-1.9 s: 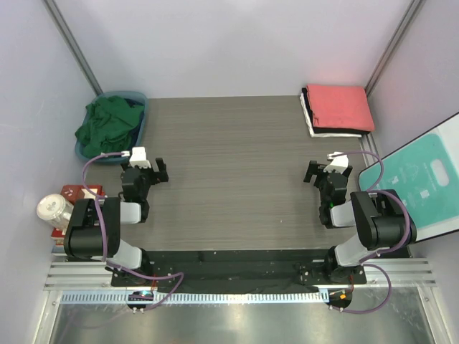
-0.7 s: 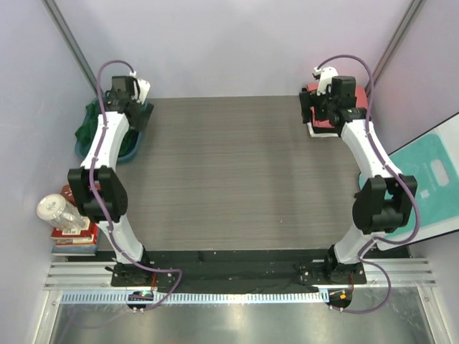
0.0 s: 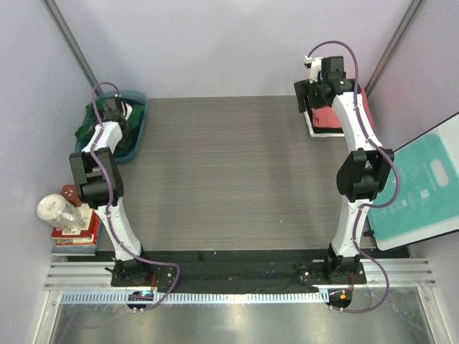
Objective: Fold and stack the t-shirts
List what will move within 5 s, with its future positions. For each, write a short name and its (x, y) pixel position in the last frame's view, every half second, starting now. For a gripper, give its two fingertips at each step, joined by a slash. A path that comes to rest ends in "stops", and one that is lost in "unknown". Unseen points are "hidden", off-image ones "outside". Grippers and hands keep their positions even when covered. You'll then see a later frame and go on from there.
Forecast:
green t-shirt: (109, 125) (110, 125) (124, 121) (172, 114) (259, 143) (304, 169) (304, 170) (300, 171) (258, 165) (242, 178) (247, 184)
robot's left gripper: (92, 136)/(112, 144) (106, 136)/(107, 137) (114, 84)/(115, 84) (170, 82)/(170, 82) (230, 78)/(246, 92) (177, 110)/(199, 120) (159, 116)/(182, 126) (156, 117)/(178, 127) (155, 125)/(176, 133) (169, 127)/(188, 135) (202, 135)/(211, 148)
robot's right gripper: (299, 109)/(321, 103) (293, 114)/(314, 107) (293, 116)/(314, 108) (297, 121)/(317, 113) (302, 108)/(326, 100) (267, 123)/(286, 110) (256, 164)/(270, 151) (268, 160)/(268, 160) (221, 138)/(222, 138) (260, 159)/(260, 159) (274, 157)/(274, 157)

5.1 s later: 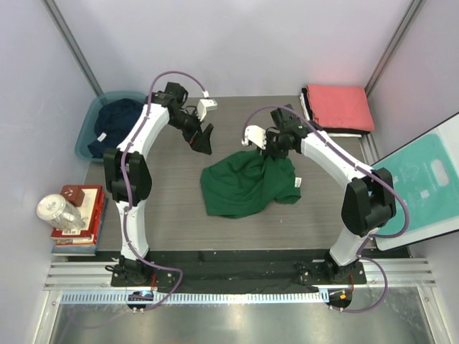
green t-shirt: (247, 183) (247, 171) (247, 169) (247, 169) (246, 168) (245, 167) (242, 165) (236, 161) (234, 160) (232, 159) (229, 160)
robot's left gripper: (205, 140)/(213, 153) (203, 142)/(212, 157) (223, 138)/(231, 156) (228, 141)/(236, 160) (226, 143)/(234, 161) (229, 158)/(236, 177) (220, 171)/(222, 181) (207, 170)/(207, 171) (204, 169)/(204, 169) (203, 169)/(203, 169) (187, 170)/(187, 170)
robot's right gripper: (272, 154)/(272, 153) (261, 132)/(275, 114) (290, 150)/(303, 140) (287, 177)/(295, 165) (287, 177)/(297, 164) (286, 163)/(294, 154) (290, 159)/(293, 155) (289, 159)/(289, 159) (277, 161)/(285, 150) (273, 155)/(273, 154) (284, 147)/(284, 147)

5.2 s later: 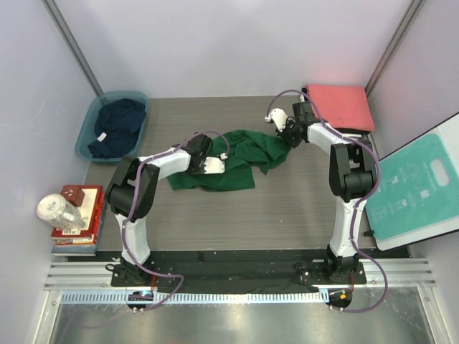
green t-shirt: (228, 161) (226, 158) (226, 158) (226, 158) (226, 158) (223, 157) (219, 157) (218, 159) stops
robot's left gripper: (184, 167)/(184, 168) (195, 132)/(202, 152) (240, 162)/(241, 181) (247, 173)/(247, 192) (246, 181)/(246, 193) (241, 188)/(241, 188) (189, 197)/(189, 197) (178, 186)/(179, 201) (198, 194)/(200, 205) (195, 201)/(200, 215) (194, 204)/(200, 216)
robot's right gripper: (288, 142)/(288, 142) (287, 142)/(291, 138) (286, 146)/(292, 138) (286, 146)/(292, 138) (287, 141)/(293, 133) (288, 140)/(294, 133) (289, 140)/(295, 133) (291, 142)/(297, 135) (292, 142)/(298, 134) (291, 133)/(297, 124) (290, 127)/(297, 118)

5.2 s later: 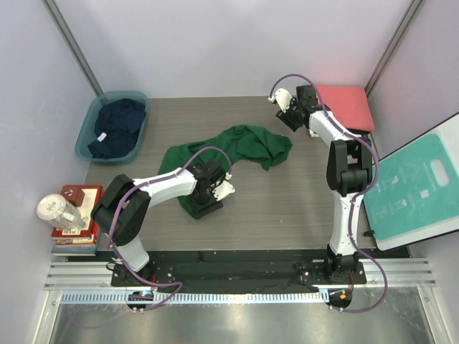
green t-shirt: (217, 162) (217, 162) (216, 160) (215, 158) (214, 156) (214, 156) (214, 156) (214, 156) (220, 148) (236, 122) (242, 94)
robot's left gripper: (194, 205)/(200, 218) (197, 212)/(197, 213) (192, 202)/(192, 202) (183, 176)/(183, 176) (181, 166)/(181, 166) (180, 164)/(180, 164) (180, 165)/(180, 165) (180, 163)/(180, 164) (178, 149)/(178, 149) (164, 62)/(164, 62) (145, 69)/(145, 69)
robot's right gripper: (289, 125)/(296, 117) (288, 125)/(294, 116) (285, 128)/(295, 116) (272, 138)/(281, 125) (268, 170)/(274, 160) (267, 177)/(274, 168) (264, 171)/(270, 166) (267, 164)/(267, 164) (277, 146)/(277, 146) (318, 51)/(318, 50) (360, 17)/(360, 17)

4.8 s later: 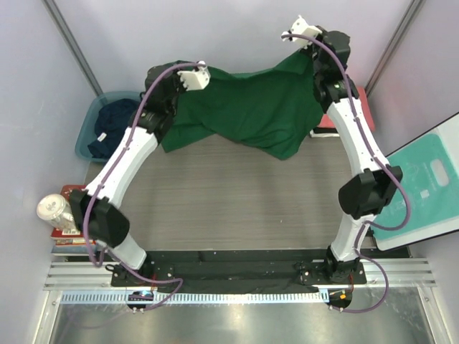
green t-shirt: (246, 105) (241, 95) (241, 125) (236, 70) (242, 58) (243, 149) (243, 163) (240, 159) (237, 157) (236, 156) (234, 155)
robot's left gripper: (159, 68)/(159, 69) (122, 49)/(122, 50) (167, 48)/(167, 48) outside (144, 61)/(145, 61) (178, 174)/(178, 175) (170, 204)/(170, 204) (163, 205)/(163, 206) (157, 194)/(157, 194) (158, 192)/(158, 193) (155, 186)/(155, 186)
robot's right gripper: (332, 32)/(332, 32) outside (342, 10)/(343, 10) outside (352, 30)/(352, 30) (316, 169)/(316, 169) (320, 184)/(320, 184) (311, 162)/(311, 162) (305, 150)/(305, 150) (294, 140)/(294, 140) (291, 136)/(291, 135)

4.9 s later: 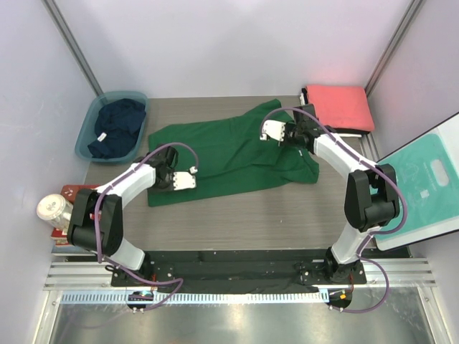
robot's left gripper: (154, 188)/(154, 188) (156, 182)/(156, 182) (154, 178)/(154, 183) (146, 159)/(152, 176) (158, 172)/(158, 172) (159, 176)/(159, 176) stops
robot's right gripper: (292, 136)/(292, 136) (290, 134)/(290, 134) (289, 134)/(291, 124) (296, 135)/(303, 120) (262, 156)/(265, 147) (260, 166)/(263, 155) (263, 165)/(266, 156) (265, 160)/(265, 160) (263, 157)/(264, 152) (264, 166)/(266, 157) (264, 169)/(266, 160)

